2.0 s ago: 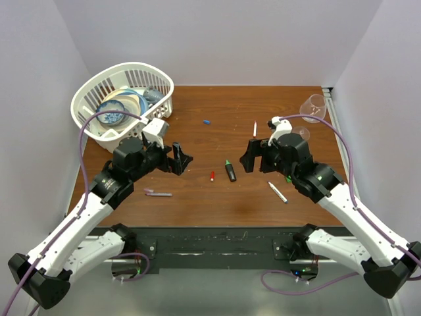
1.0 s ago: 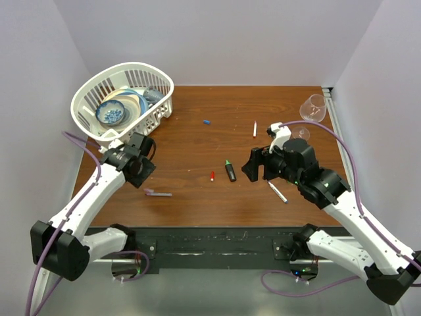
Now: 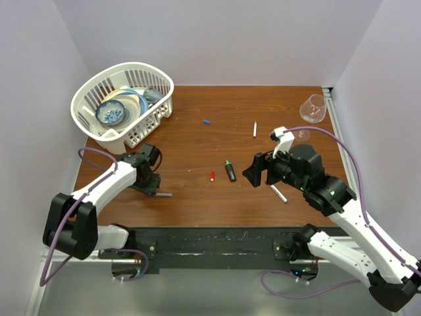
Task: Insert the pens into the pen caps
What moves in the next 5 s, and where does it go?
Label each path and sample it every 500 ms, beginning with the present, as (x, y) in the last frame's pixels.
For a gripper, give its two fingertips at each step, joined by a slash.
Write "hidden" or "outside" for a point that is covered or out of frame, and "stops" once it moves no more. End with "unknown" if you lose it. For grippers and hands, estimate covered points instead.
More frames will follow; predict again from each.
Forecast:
purple pen: (159, 195) (160, 194) (160, 194) (164, 193) (195, 171) (207, 165) (208, 165) (210, 164) (221, 162) (235, 168) (246, 170)
robot's left gripper: (154, 193)/(156, 188) (156, 194)/(158, 190) (157, 195)/(159, 193) (162, 193)/(163, 191) (196, 169)/(198, 168) (207, 165)/(208, 165) (208, 164)/(209, 164) (207, 163)/(208, 163) (172, 154)/(187, 149) (156, 160)/(167, 169) (156, 162)/(160, 174)
robot's right gripper: (244, 172)/(261, 164) (244, 172)/(262, 164) (244, 171)/(262, 163) (240, 173)/(258, 165) (219, 179)/(229, 176) (210, 177)/(215, 175) (208, 174)/(211, 173) (207, 174)/(207, 174) (219, 172)/(219, 172) (234, 179)/(235, 178) (246, 182)/(246, 181)

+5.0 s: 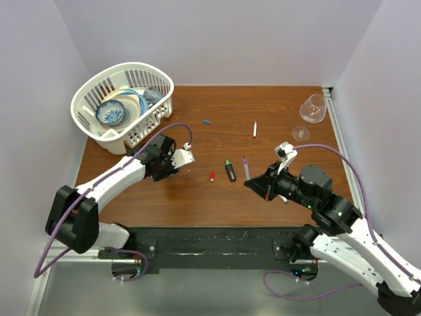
purple pen: (247, 171) (249, 172) (249, 169) (249, 166) (246, 168) (240, 170) (227, 172) (223, 173) stops
translucent purple pen cap: hidden hidden hidden hidden hidden (203, 154) (208, 162) (206, 149) (209, 149) (212, 151) (214, 153)
robot's left gripper: (156, 162)/(160, 174) (153, 168)/(156, 179) (151, 170)/(153, 180) (152, 175)/(153, 178) (162, 179)/(163, 181) (200, 151)/(201, 153) (208, 162)/(208, 162) (204, 143)/(204, 144) (209, 146)/(209, 147) (212, 148)/(212, 149) (214, 150)/(214, 151)
robot's right gripper: (246, 182)/(246, 181) (248, 182)/(249, 182) (249, 180)/(249, 180) (249, 177)/(250, 177) (251, 176)/(251, 176) (244, 178)/(244, 178) (226, 182)/(227, 181) (223, 184)/(223, 184) stops

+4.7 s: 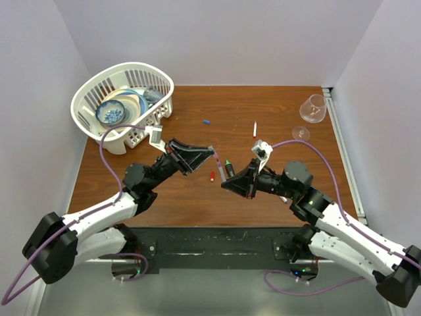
purple pen: (222, 173) (222, 174) (222, 174) (222, 174) (222, 174) (222, 174) (222, 172) (223, 170) (224, 168) stops
robot's left gripper: (213, 149)/(213, 150) (215, 152)/(215, 152) (214, 153)/(215, 154) (214, 147)/(215, 148) (214, 148)/(215, 149) (214, 150)/(215, 151) (215, 153)/(216, 154) (219, 156)/(221, 162) (216, 151)/(220, 162) (223, 144)/(227, 152) (225, 150)/(226, 150)

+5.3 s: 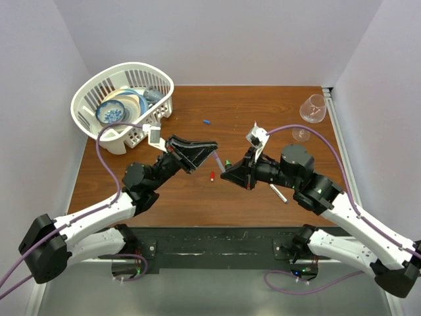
purple pen: (220, 163) (222, 177) (230, 178) (229, 180) (226, 181) (224, 179) (223, 176) (222, 173) (220, 168) (218, 164) (217, 161)
translucent purple pen cap: (214, 151) (211, 142) hidden (209, 155) (212, 155) (213, 155) (216, 157) (217, 157) (216, 156) (213, 153) (214, 148)
robot's left gripper: (218, 146)/(218, 147) (213, 132)/(214, 132) (199, 144)/(200, 144) (207, 153)/(208, 153) (216, 147)/(216, 147) (216, 147)/(216, 147) (220, 149)/(220, 150) stops
robot's right gripper: (222, 171)/(223, 171) (225, 187)/(225, 186) (236, 187)/(237, 186) (231, 189)/(232, 189) (227, 191)/(228, 191) (226, 188)/(226, 188) (224, 186)/(224, 186) (224, 184)/(224, 183) (222, 176)/(222, 175) stops

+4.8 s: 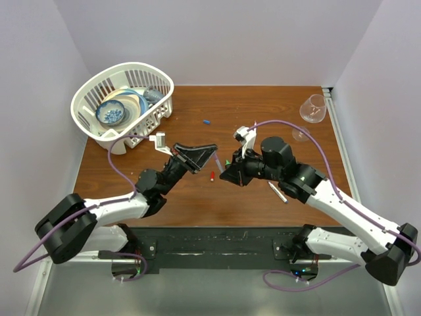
purple pen: (218, 164) (215, 153) (206, 157) (194, 171) (188, 176) stops
translucent purple pen cap: (214, 153) (213, 139) (205, 143) (194, 159) (189, 166) (189, 166) (189, 166) hidden hidden hidden hidden
black highlighter with green tip: (230, 171) (230, 171) (230, 171) (230, 171) (230, 171) (230, 171) (230, 171) (232, 171) (232, 165) (232, 160) (233, 156)
robot's left gripper: (218, 149)/(219, 150) (224, 139)/(225, 139) (201, 140)/(201, 140) (189, 160)/(190, 160) (183, 159)/(194, 160) (174, 144)/(196, 147) (172, 150)/(192, 154) (178, 160)/(196, 165) (198, 169)/(211, 175) (215, 167)/(225, 171) (218, 165)/(230, 170)
robot's right gripper: (221, 172)/(222, 172) (221, 169)/(227, 164) (234, 188)/(246, 178) (237, 189)/(252, 180) (243, 182)/(260, 176) (244, 175)/(261, 172) (227, 165)/(240, 162) (227, 168)/(235, 166) (230, 164)/(235, 164) (226, 152)/(230, 153) (231, 150)/(235, 151)

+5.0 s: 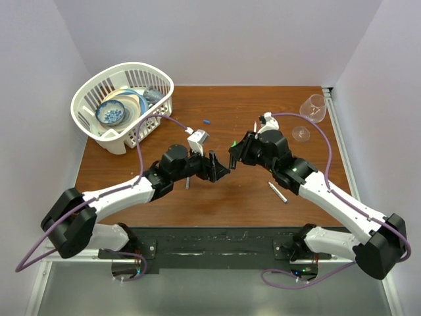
black highlighter with green tip: (234, 155) (235, 157) (232, 158) (218, 155) (204, 157) stops
green highlighter cap: hidden hidden hidden hidden (289, 178) (289, 178) (289, 178) (281, 167) (275, 159) hidden hidden
robot's left gripper: (218, 165)/(230, 171) (226, 164)/(236, 169) (237, 166)/(238, 166) (212, 154)/(213, 154) (204, 166)/(205, 167) (204, 165)/(205, 167) (202, 163)/(203, 164) (201, 162)/(202, 163) (205, 166)/(207, 166) stops
robot's right gripper: (231, 150)/(235, 151) (232, 153)/(237, 154) (234, 156)/(238, 157) (263, 147)/(279, 151) (281, 167)/(295, 166) (280, 175)/(293, 173) (284, 178)/(293, 176) (284, 175)/(289, 174) (235, 147)/(241, 147) (211, 141)/(216, 141) (209, 137)/(214, 137)

